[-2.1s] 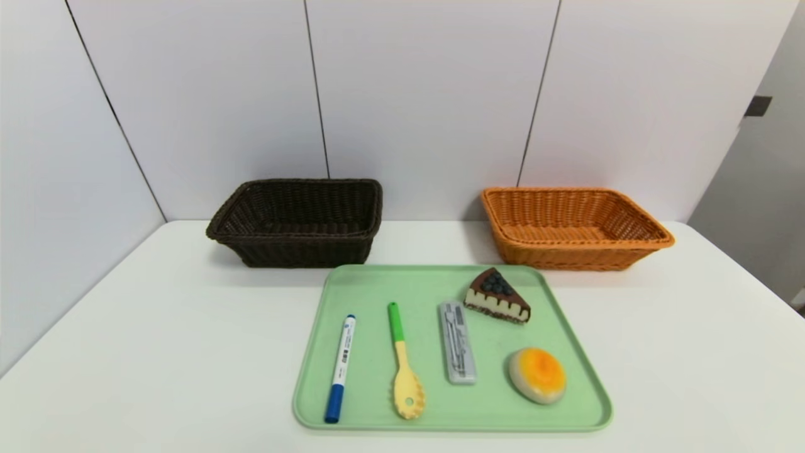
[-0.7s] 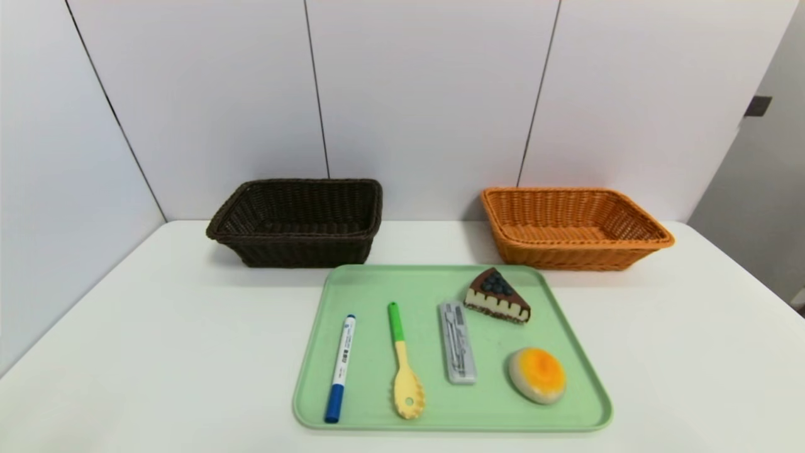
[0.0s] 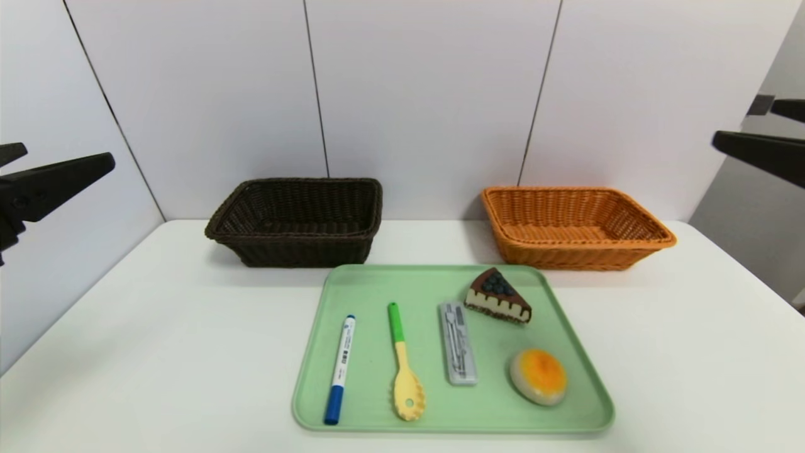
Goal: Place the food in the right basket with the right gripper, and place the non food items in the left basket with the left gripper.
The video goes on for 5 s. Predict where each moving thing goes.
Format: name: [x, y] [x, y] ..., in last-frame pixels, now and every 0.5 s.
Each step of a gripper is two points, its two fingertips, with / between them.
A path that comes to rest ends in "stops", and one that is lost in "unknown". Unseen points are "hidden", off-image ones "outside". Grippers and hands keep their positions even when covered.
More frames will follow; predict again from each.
round bun with orange top: [538, 375] [538, 375] [538, 375] [538, 375] [538, 375] [538, 375] [538, 375] [542, 373] [535, 338] [531, 241] [567, 189]
left gripper: [113, 160]/[25, 148] [144, 172]/[60, 159] [151, 177]/[68, 162] [153, 184]/[69, 165] [155, 196]/[73, 177] [158, 202]/[78, 186] [157, 203]/[76, 186] [155, 203]/[73, 186] [152, 207]/[70, 190] [151, 217]/[69, 199] [150, 224]/[68, 205]
right gripper: [713, 140]/[771, 107] [559, 237]/[603, 198] [547, 320]/[580, 272] [543, 365]/[570, 311] [529, 388]/[557, 335] [515, 399]/[545, 348] [518, 400]/[546, 350] [528, 383]/[544, 356] [523, 340]/[535, 326] [517, 241]/[529, 232] [555, 188]/[565, 182]

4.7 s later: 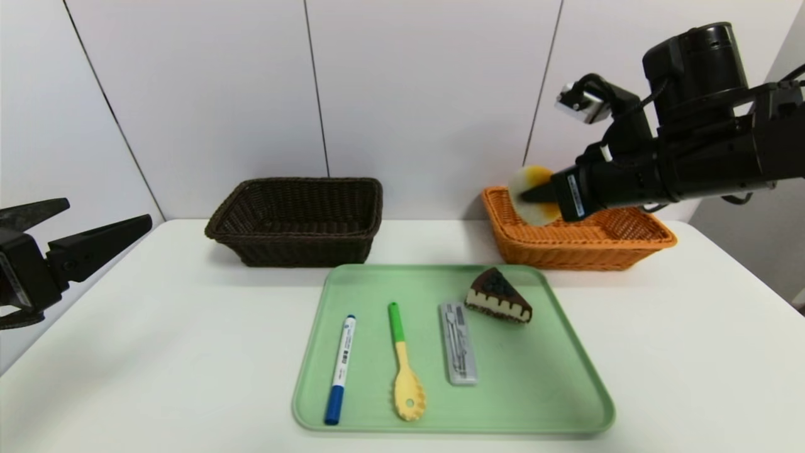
round bun with orange top: [535, 196] [583, 185] [609, 193] [603, 214] [596, 221] [592, 225] [592, 225] hidden hidden hidden hidden
left gripper: [151, 221]/[69, 203] [149, 225]/[67, 206] [147, 227]/[64, 208] [146, 227]/[63, 208] [148, 228]/[65, 208] [150, 231]/[67, 212] [151, 235]/[68, 216] [150, 244]/[68, 224] [149, 253]/[67, 232] [149, 258]/[68, 236] [151, 262]/[69, 241]
right gripper: [519, 196]/[531, 189] [572, 185]/[582, 179] [599, 191]/[608, 186] [590, 213]/[601, 207] [580, 214]/[595, 206] [549, 181]/[572, 171] [489, 185]/[519, 172] [485, 263]/[516, 237] [494, 318]/[523, 283] [475, 319]/[501, 283] [480, 310]/[502, 278]

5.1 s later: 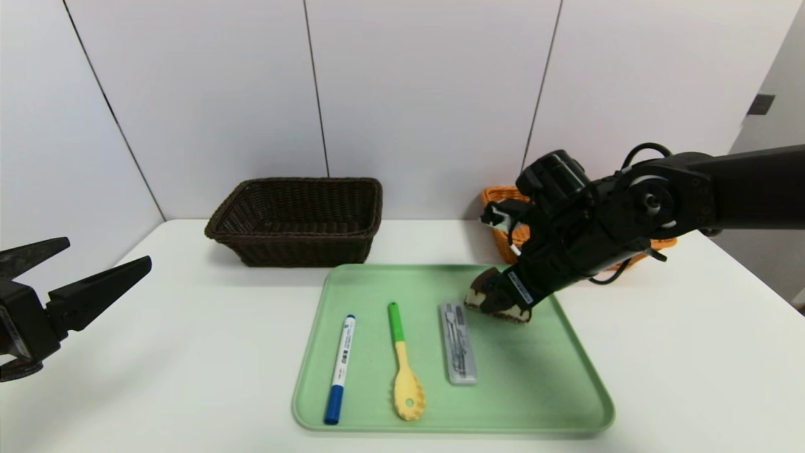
chocolate cake slice: [498, 297] [498, 297] [497, 298] [498, 294] [497, 268] [519, 199] [557, 168] [575, 175] [565, 201] [555, 215] [549, 221]
left gripper: [151, 263]/[69, 242] [151, 263]/[69, 242] [151, 263]/[69, 242] [150, 263]/[68, 242] [151, 264]/[69, 243] [153, 257]/[71, 236] [160, 221]/[78, 203] [172, 211]/[92, 196] [178, 216]/[99, 201] stops
right gripper: [481, 308]/[502, 277] [469, 306]/[492, 276] [468, 303]/[487, 280] [474, 296]/[488, 279] [471, 269]/[486, 255] [492, 200]/[507, 189] [532, 167]/[546, 158] [552, 173]/[565, 165] [544, 199]/[556, 192] [534, 213]/[548, 204] [528, 211]/[549, 199]

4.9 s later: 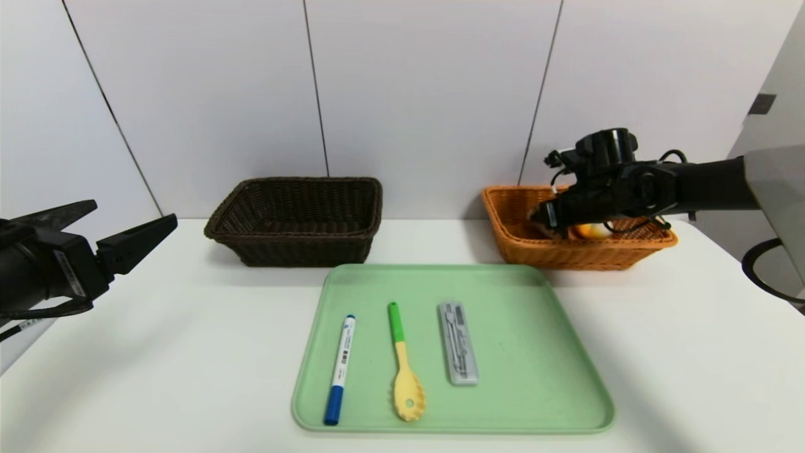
left gripper: [176, 220]/[96, 204] [175, 219]/[95, 203] [174, 223]/[94, 207] [172, 231]/[92, 215] [168, 232]/[88, 215] [168, 240]/[86, 221] [168, 247]/[85, 226] stops
right gripper: [528, 219]/[548, 205] [527, 191]/[549, 181] [501, 178]/[527, 168] [459, 211]/[488, 197] [454, 278]/[486, 262] [441, 309]/[484, 299] [432, 334]/[482, 328] [434, 338]/[482, 332] [437, 340]/[478, 335] [444, 338]/[470, 336] [443, 332]/[470, 329]

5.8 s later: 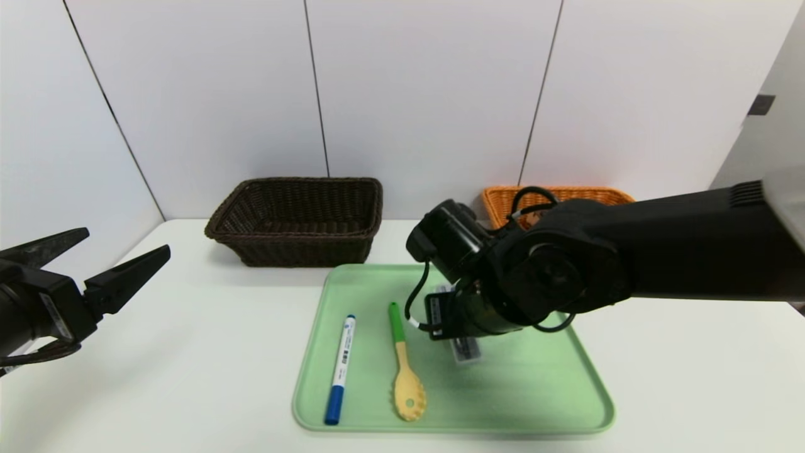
grey compass set case: [458, 323] [431, 247] [402, 179] [365, 168] [353, 174] [342, 180] [340, 188] [328, 228] stops
left gripper: [170, 250]/[88, 232] [171, 254]/[90, 235] [173, 258]/[92, 238] [174, 262]/[95, 243] [176, 267]/[97, 248] [177, 272]/[99, 252] [177, 270]/[99, 250] [176, 269]/[98, 249] [175, 260]/[96, 240] [179, 231]/[99, 213] [205, 204]/[131, 187]
right gripper: [443, 322]/[469, 318] [418, 249]/[442, 244] [392, 185]/[414, 179] [359, 180]/[377, 174] [347, 189]/[365, 182] [336, 196]/[355, 189] [333, 198]/[355, 189] [323, 197]/[363, 185] [379, 151]/[420, 144] [509, 121]/[550, 113] [583, 159]/[630, 148]

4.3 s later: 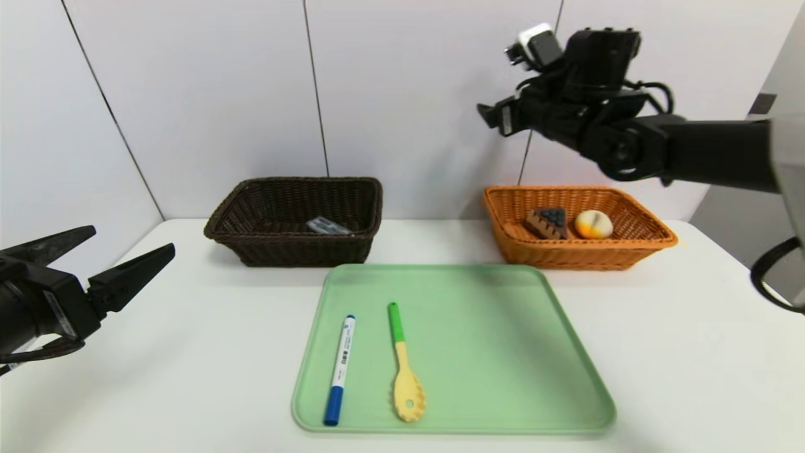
left gripper: [174, 249]/[94, 230] [189, 195]/[110, 178] [243, 235]/[182, 219] [300, 283]/[258, 265] [340, 327]/[312, 309] [344, 349]/[311, 334] [357, 351]/[319, 341] [385, 354]/[340, 345] [404, 357]/[356, 349] [401, 354]/[355, 347] [393, 353]/[349, 348]
right gripper: [478, 107]/[518, 101] [570, 148]/[613, 138] [601, 178]/[657, 166] [627, 207]/[697, 192] [646, 232]/[726, 215] [639, 239]/[717, 221] [632, 247]/[708, 228] [629, 257]/[705, 238] [630, 265]/[705, 245] [631, 272]/[707, 252] [633, 276]/[708, 257]

